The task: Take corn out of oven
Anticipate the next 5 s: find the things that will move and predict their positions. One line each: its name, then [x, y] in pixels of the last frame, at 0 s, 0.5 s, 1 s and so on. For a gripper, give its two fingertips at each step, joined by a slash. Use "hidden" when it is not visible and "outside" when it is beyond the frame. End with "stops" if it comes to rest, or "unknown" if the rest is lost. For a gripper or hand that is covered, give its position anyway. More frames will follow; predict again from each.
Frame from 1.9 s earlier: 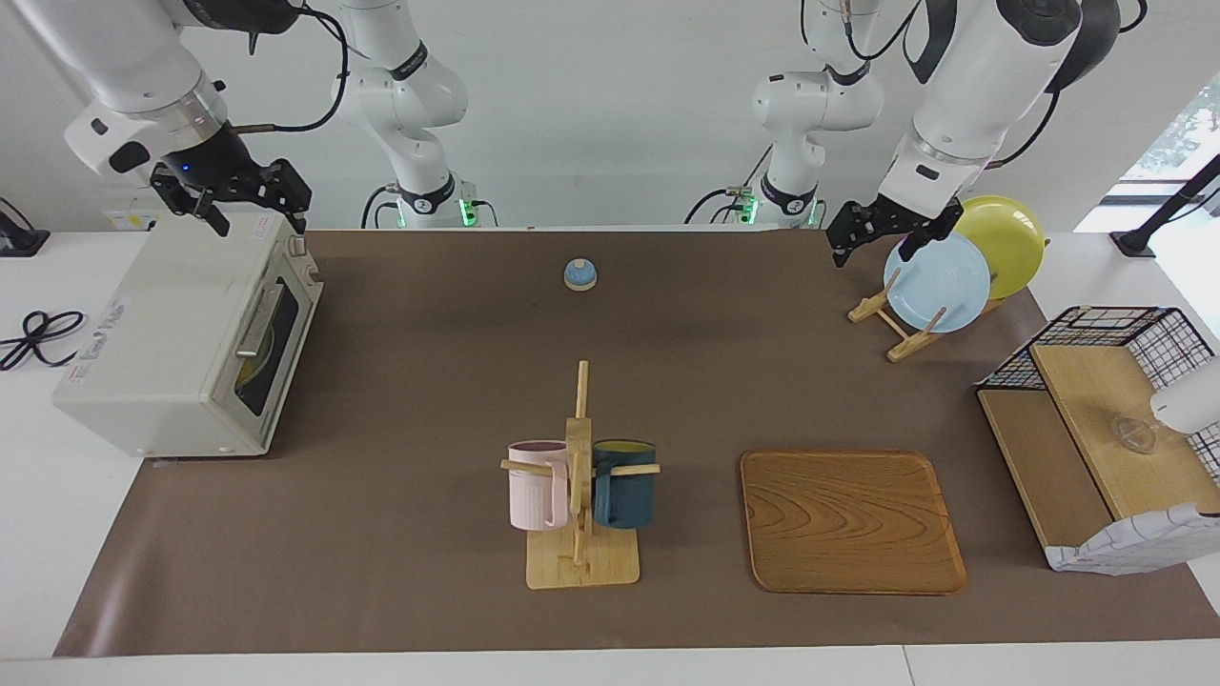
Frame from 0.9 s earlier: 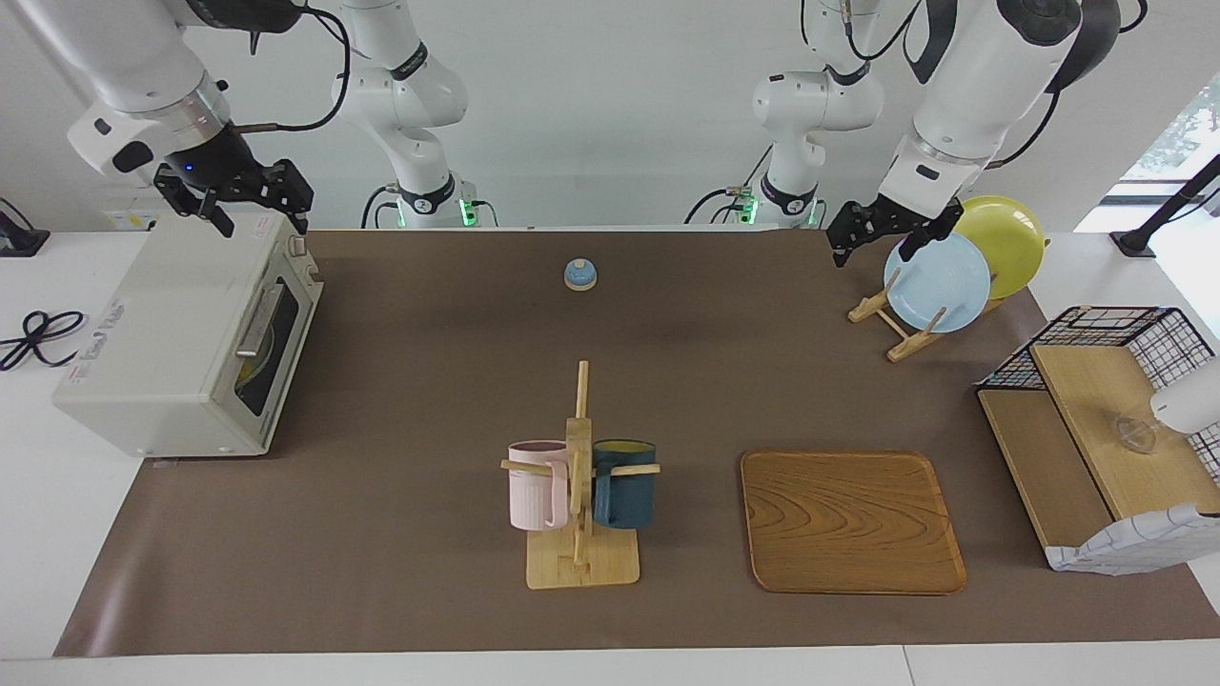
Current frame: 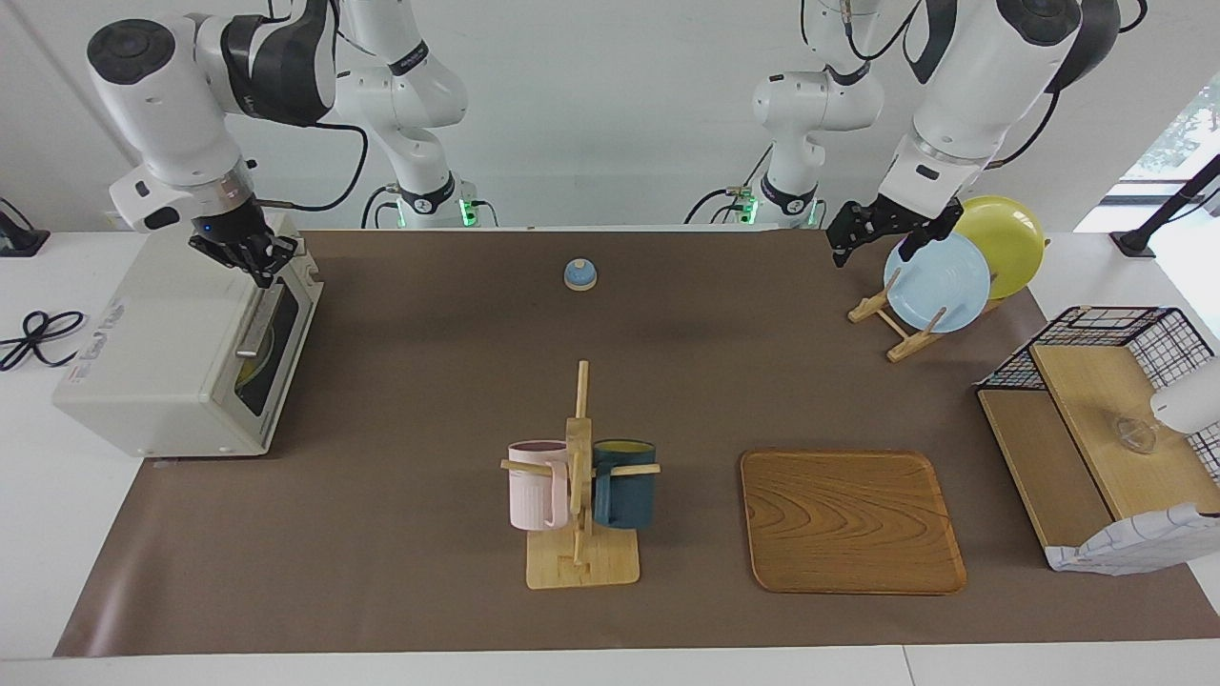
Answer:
toaster oven door: [273, 351] [273, 351] [273, 351] [274, 351] [287, 352] [315, 360] [328, 370] stops
robot's right gripper: [264, 282]/[264, 282] [264, 298]/[264, 298] [260, 311]/[260, 312] [261, 314]/[261, 315] [297, 322]/[298, 323] [367, 367]/[367, 367] [383, 383]/[384, 383] [391, 387]/[391, 387] [391, 366]/[412, 367] [317, 339]/[357, 345] [307, 345]/[341, 349]

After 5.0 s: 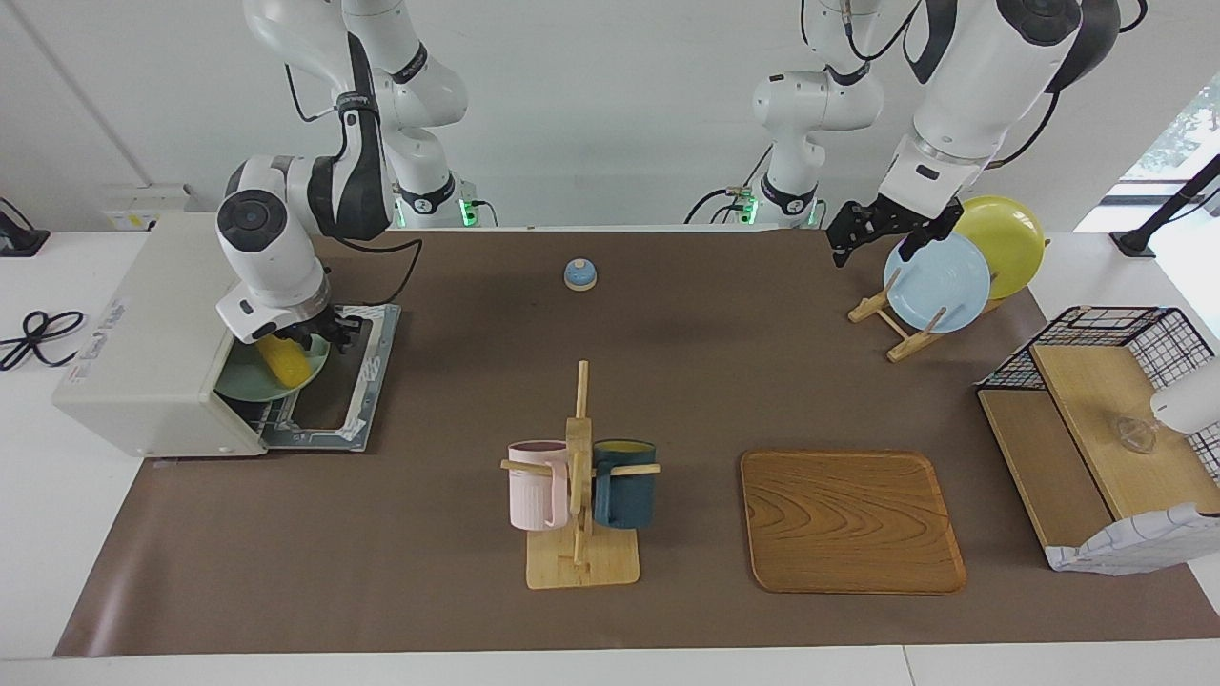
pale green plate: [269, 354] [269, 354] [302, 366] [442, 349] [529, 351] [571, 355] stops
yellow corn cob: [274, 345] [274, 345] [310, 352] [437, 345] [523, 348] [564, 352] stops
robot's left gripper: [845, 260]/[906, 253] [845, 260]/[906, 253] [845, 260]/[906, 253] [845, 260]/[906, 253] [850, 260]/[910, 254] [858, 262]/[918, 254] [867, 264]/[926, 255] [854, 265]/[914, 258] [759, 280]/[816, 272] [622, 331]/[671, 316] [554, 369]/[598, 351]
robot's right gripper: [308, 346]/[341, 349] [314, 350]/[330, 350] [359, 350]/[360, 350] [503, 342]/[505, 342] [604, 356]/[606, 356] [613, 357]/[631, 361] [581, 366]/[591, 369] [476, 361]/[476, 362] [416, 371]/[417, 371] [394, 375]/[394, 375] [384, 371]/[384, 371]

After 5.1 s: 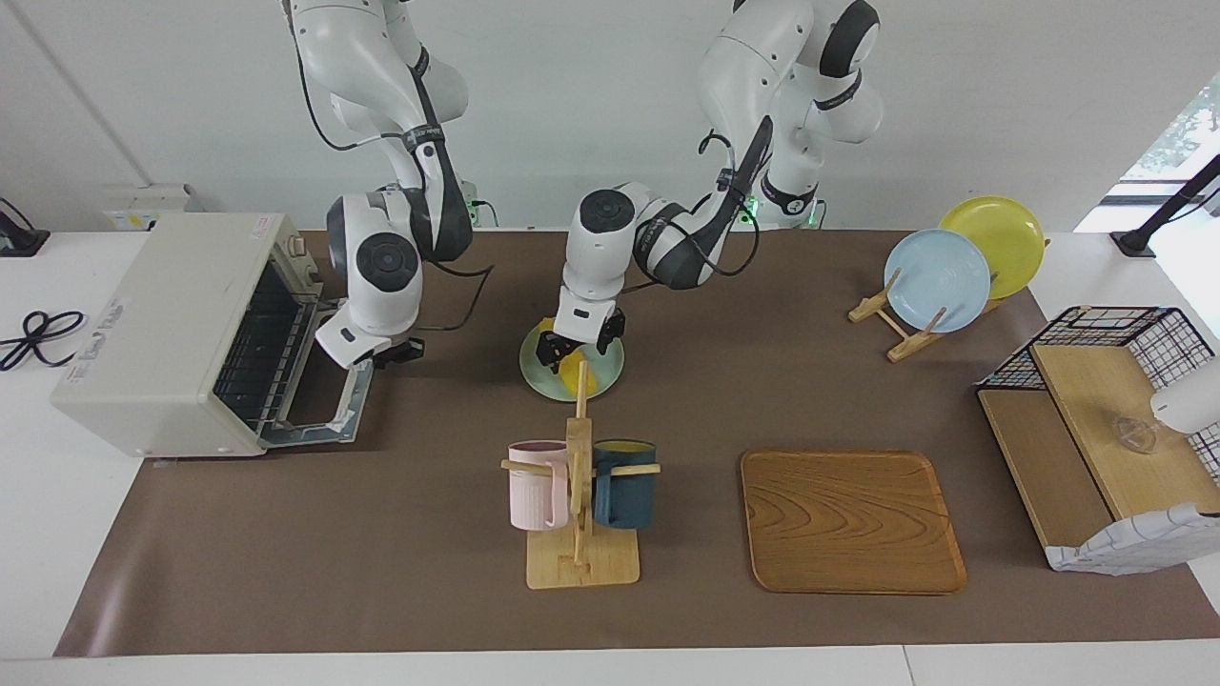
toaster oven door: [326, 368] [288, 353] [274, 351] stops
yellow corn cob: [568, 356] [570, 357] [572, 358] [575, 360] [642, 388] [783, 431] [837, 495] [846, 517] stops
robot's left gripper: [554, 371]/[597, 353] [550, 370]/[593, 352] [558, 369]/[583, 359] [559, 370]/[585, 360] [636, 398]/[664, 387] [775, 440]/[807, 432] [834, 508]/[868, 505] [839, 525]/[872, 524] [837, 526]/[878, 525] [875, 443]/[940, 441] [893, 295]/[959, 286]
robot's right gripper: [378, 364]/[378, 365] [266, 316]/[267, 316] [264, 304]/[265, 304] [248, 255]/[275, 255] [229, 244]/[300, 242] [241, 246]/[311, 243] stops

